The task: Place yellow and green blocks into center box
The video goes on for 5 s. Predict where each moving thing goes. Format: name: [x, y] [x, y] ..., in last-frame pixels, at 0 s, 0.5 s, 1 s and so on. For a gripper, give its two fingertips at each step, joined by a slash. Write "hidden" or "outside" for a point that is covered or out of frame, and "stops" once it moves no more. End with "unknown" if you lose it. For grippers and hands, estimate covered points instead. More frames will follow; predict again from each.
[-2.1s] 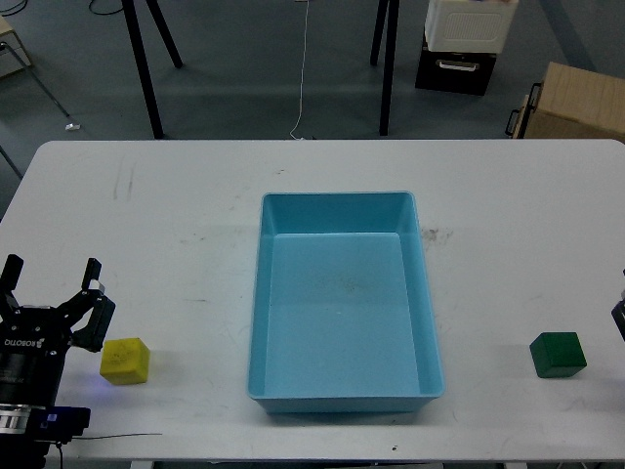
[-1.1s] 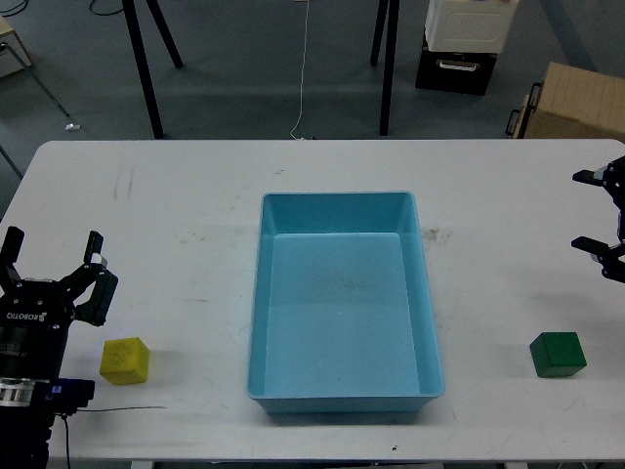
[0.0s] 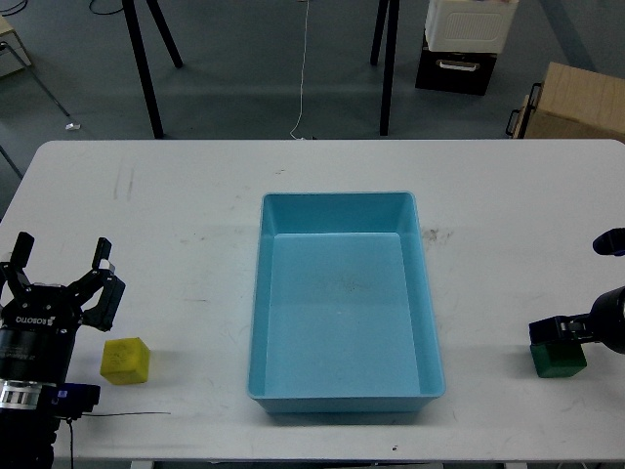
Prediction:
green block: [558, 355] [552, 355] [535, 319] [389, 258] [349, 303] [334, 327] stops
robot's left gripper: [37, 235]/[109, 242] [40, 234]/[111, 241] [52, 238]/[121, 246] [50, 246]/[119, 253] [50, 250]/[119, 257] [53, 245]/[121, 252] [64, 233]/[132, 242] [66, 220]/[134, 230] [36, 217]/[108, 221] outside outside
robot's right gripper: [532, 335]/[589, 335] [539, 362]/[544, 362] [521, 282]/[521, 282] [379, 261]/[380, 261] [325, 311]/[377, 296] [300, 213]/[353, 221] outside/[409, 34] outside/[572, 109] outside/[584, 258] outside/[608, 257] outside/[604, 259]

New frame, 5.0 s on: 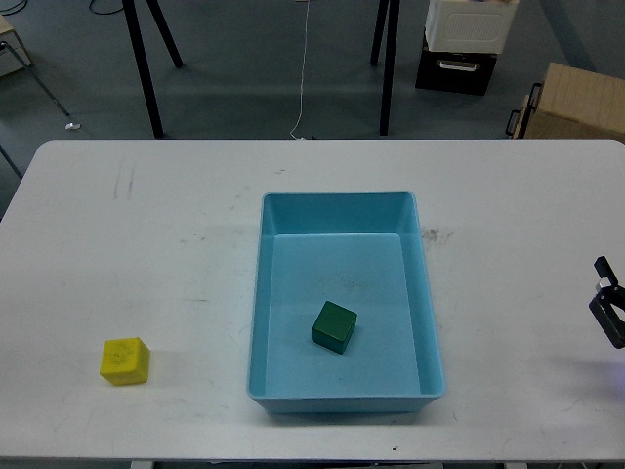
yellow block: [125, 361] [125, 361] [125, 361] [125, 361] [125, 361] [125, 361] [129, 337] [186, 241] [336, 273] [364, 318] [397, 358]
robot's left gripper: outside [185, 70]/[162, 128] [158, 263]/[107, 273] [134, 336]/[81, 343] [148, 338]/[96, 343] [150, 355]/[99, 360] [121, 362]/[121, 362] [194, 209]/[194, 209] [340, 287]/[336, 285] [379, 326]/[331, 307] [390, 180]/[338, 188]
robot's right gripper: outside/[603, 259] outside/[596, 266] outside/[577, 275] outside/[568, 279] outside/[572, 281] outside/[574, 283] outside/[574, 285] outside/[575, 284] outside/[580, 285] outside/[578, 286] outside/[589, 270]

